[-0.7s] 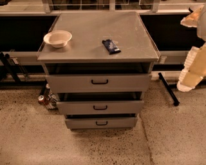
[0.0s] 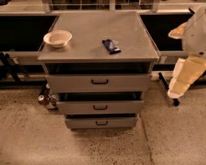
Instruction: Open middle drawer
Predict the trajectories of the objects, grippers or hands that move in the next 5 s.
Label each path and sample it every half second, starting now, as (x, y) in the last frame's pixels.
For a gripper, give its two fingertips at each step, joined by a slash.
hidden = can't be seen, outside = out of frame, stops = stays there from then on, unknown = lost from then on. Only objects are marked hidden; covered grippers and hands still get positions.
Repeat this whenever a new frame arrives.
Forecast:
robot gripper: (169, 34)/(173, 97) (159, 47)/(165, 103) (149, 60)/(157, 110) (138, 73)/(150, 117) (132, 86)/(143, 125) (129, 95)/(139, 130) (127, 98)/(136, 132) (126, 101)/(134, 132) (124, 100)/(131, 130) (122, 99)/(129, 127) (121, 98)/(127, 125)

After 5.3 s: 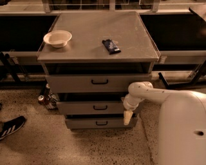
gray drawer with black handle: (100, 103) (100, 104) (100, 106) (100, 109) (100, 110) (100, 109) (100, 109) (100, 109) (100, 109) (100, 111) (100, 117)
robot gripper: (121, 98)/(126, 124) (121, 100)/(124, 121) (121, 104)/(123, 115) (121, 109)/(123, 119) (121, 110)/(123, 119) (120, 108)/(122, 118) (120, 103)/(124, 122) (120, 101)/(125, 127) (118, 108)/(126, 134) (118, 114)/(123, 137) (118, 124)/(122, 140)

